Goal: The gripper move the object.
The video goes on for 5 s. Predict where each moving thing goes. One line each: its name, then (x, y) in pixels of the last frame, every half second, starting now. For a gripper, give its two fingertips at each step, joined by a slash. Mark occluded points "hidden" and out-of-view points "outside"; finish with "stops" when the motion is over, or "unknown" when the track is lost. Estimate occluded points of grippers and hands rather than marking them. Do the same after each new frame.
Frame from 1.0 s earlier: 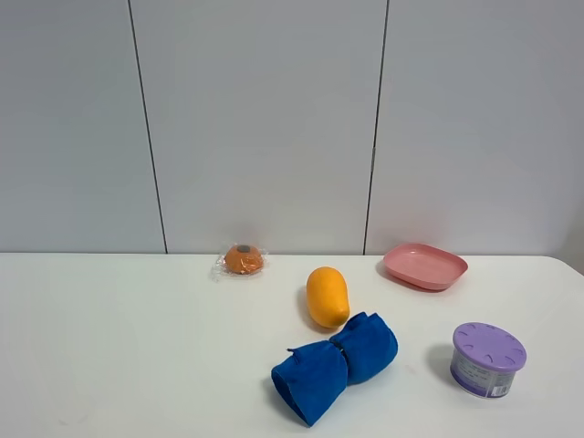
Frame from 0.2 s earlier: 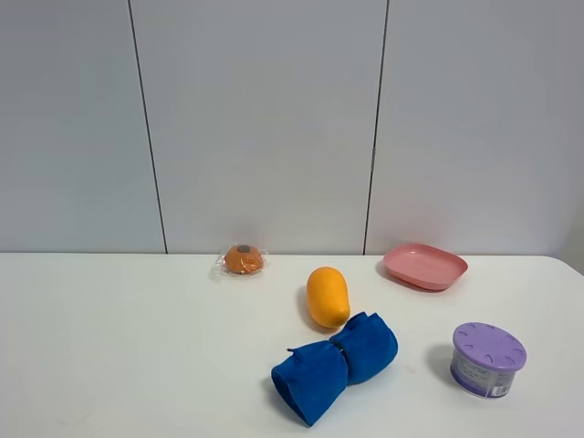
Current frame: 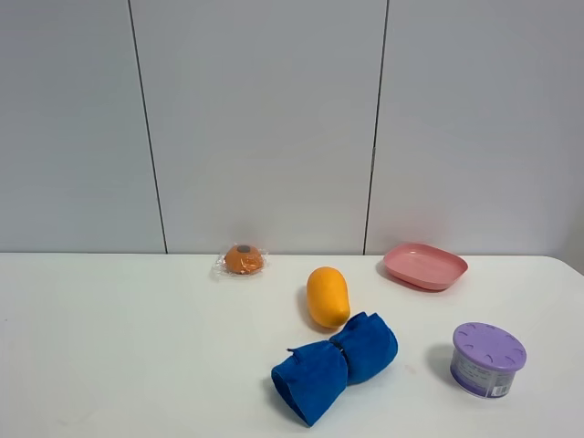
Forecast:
rolled blue towel: (334, 367) (334, 367) (334, 367) (334, 367) (334, 367) (334, 367) (334, 367) (334, 367) (334, 367) (332, 362) (329, 355)
black robot gripper: outside outside outside outside outside (214, 176)/(221, 172) (350, 253)/(357, 251) (357, 308)/(389, 336) (327, 340)/(372, 385) (330, 348)/(363, 381) (335, 345)/(354, 364)

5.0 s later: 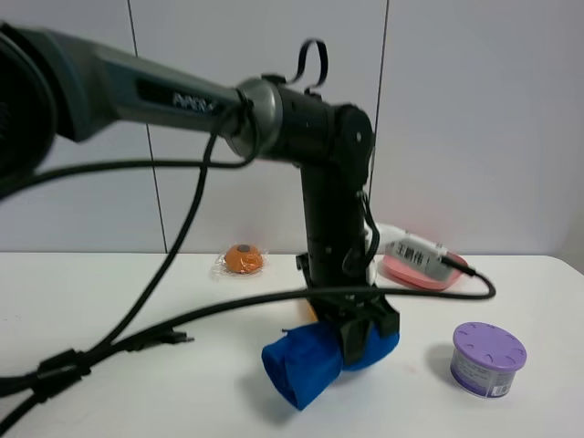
rolled blue towel: (328, 355) (258, 189) (141, 201) (163, 253) (172, 267) stops
black robot gripper: (336, 345)/(353, 362) (256, 182)/(284, 190) (132, 193)/(162, 193) (153, 247)/(179, 244) (155, 257)/(189, 254) (129, 165)/(170, 160) outside outside outside outside outside

